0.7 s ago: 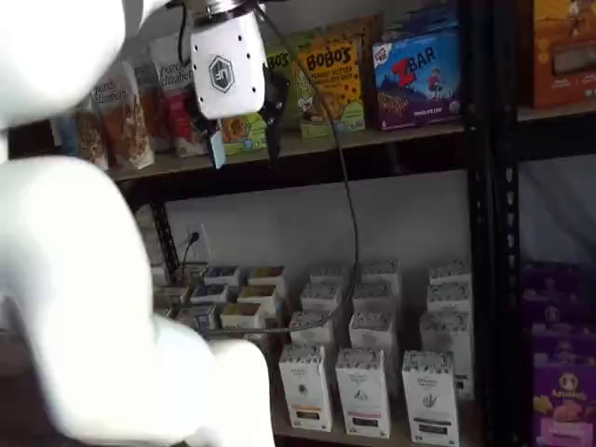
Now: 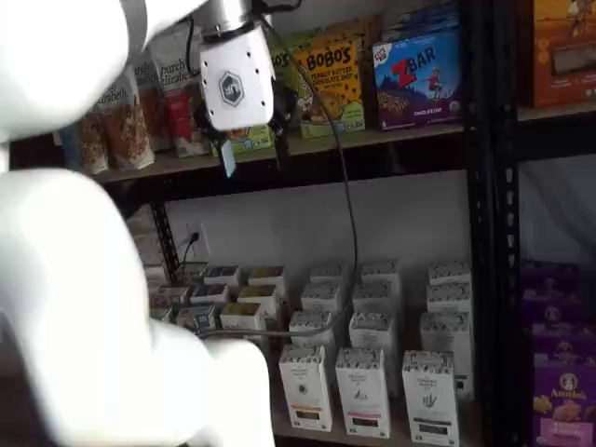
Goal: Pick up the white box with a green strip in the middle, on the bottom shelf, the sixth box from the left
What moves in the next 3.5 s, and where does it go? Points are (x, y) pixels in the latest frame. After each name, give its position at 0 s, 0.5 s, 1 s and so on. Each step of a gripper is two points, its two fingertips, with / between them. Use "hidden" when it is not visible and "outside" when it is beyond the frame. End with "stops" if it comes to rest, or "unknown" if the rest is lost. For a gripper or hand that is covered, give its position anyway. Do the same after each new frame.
gripper: (232, 169)/(282, 163) (256, 205)/(303, 201) (286, 247)/(331, 243) (306, 278)/(350, 276) (322, 310)/(364, 309) (325, 331)/(365, 330) (322, 337)/(361, 338) (334, 343)/(371, 342)

